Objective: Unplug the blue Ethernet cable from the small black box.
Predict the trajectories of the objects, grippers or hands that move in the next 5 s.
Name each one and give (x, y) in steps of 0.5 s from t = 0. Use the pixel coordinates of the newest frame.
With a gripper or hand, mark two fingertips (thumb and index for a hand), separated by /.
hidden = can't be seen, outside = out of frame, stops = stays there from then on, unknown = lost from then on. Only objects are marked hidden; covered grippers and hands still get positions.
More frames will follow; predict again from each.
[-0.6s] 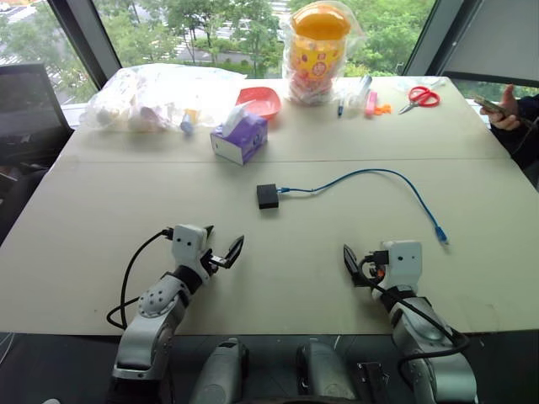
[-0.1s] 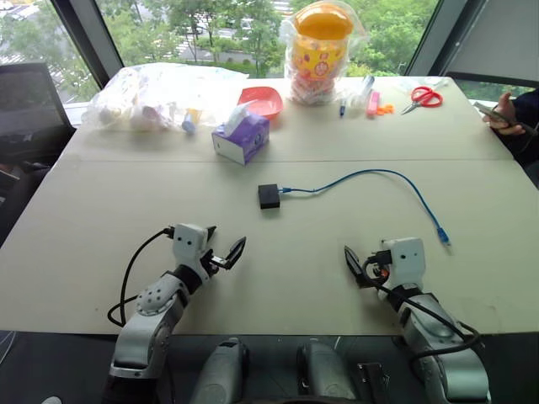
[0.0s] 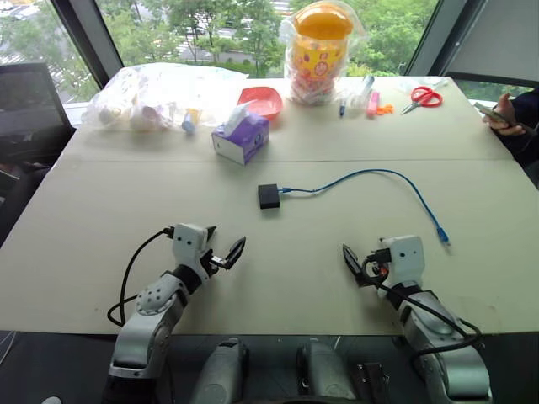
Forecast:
small black box: (268, 196) (266, 196) (264, 195) (263, 195) (264, 188) (270, 160) (260, 167) (257, 175) (250, 182) (243, 190) (246, 188)
blue Ethernet cable: (373, 185) (371, 184) (369, 183) (368, 182) (368, 182) hidden (362, 173) (360, 176) (356, 182) (352, 192) (353, 194)
left gripper: (216, 226)/(246, 237) (214, 224)/(243, 236) (212, 223)/(240, 236) (209, 223)/(237, 236) (203, 219)/(231, 233) (207, 192)/(227, 206) (243, 170)/(254, 185) (261, 169)/(269, 183) (256, 177)/(259, 186) (249, 186)/(251, 195) (252, 185)/(254, 195)
right gripper: (343, 244)/(382, 238) (319, 231)/(345, 217) (295, 219)/(308, 195) (276, 206)/(277, 180) (277, 188)/(277, 181) (284, 157)/(284, 150) (279, 156)/(279, 148) (276, 165)/(276, 155) (275, 176)/(278, 157) (279, 182)/(291, 155) (263, 194)/(276, 175)
human hand: (508, 93)/(484, 119) (508, 90)/(486, 115) (508, 87)/(488, 111) (507, 86)/(489, 109) (506, 87)/(489, 110) (509, 86)/(491, 109) (498, 85)/(480, 108) stops

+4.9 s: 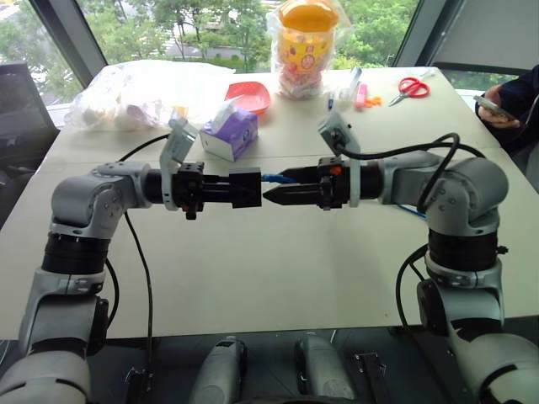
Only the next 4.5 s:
small black box: (246, 188) (245, 190) (244, 192) (246, 194) (247, 195) (240, 192) (238, 192) (260, 205) stops
blue Ethernet cable: (353, 194) (352, 196) (350, 199) (352, 198) (353, 198) (360, 205) (368, 207) (377, 197) (390, 202) (383, 237)
left gripper: (252, 184)/(254, 194) (251, 186)/(254, 196) (251, 188)/(253, 198) (253, 189)/(255, 199) (253, 191)/(256, 201) (246, 188)/(249, 198) (243, 189)/(246, 199) (264, 201)/(269, 209) (264, 198)/(273, 210) (253, 196)/(272, 221)
right gripper: (263, 195)/(277, 174) (264, 191)/(274, 177) (266, 187)/(270, 180) (263, 196)/(271, 178) (263, 192)/(267, 183) (280, 198)/(283, 192) (304, 191)/(306, 187) (326, 154)/(327, 150) (334, 140)/(340, 135) (335, 181)/(362, 168)

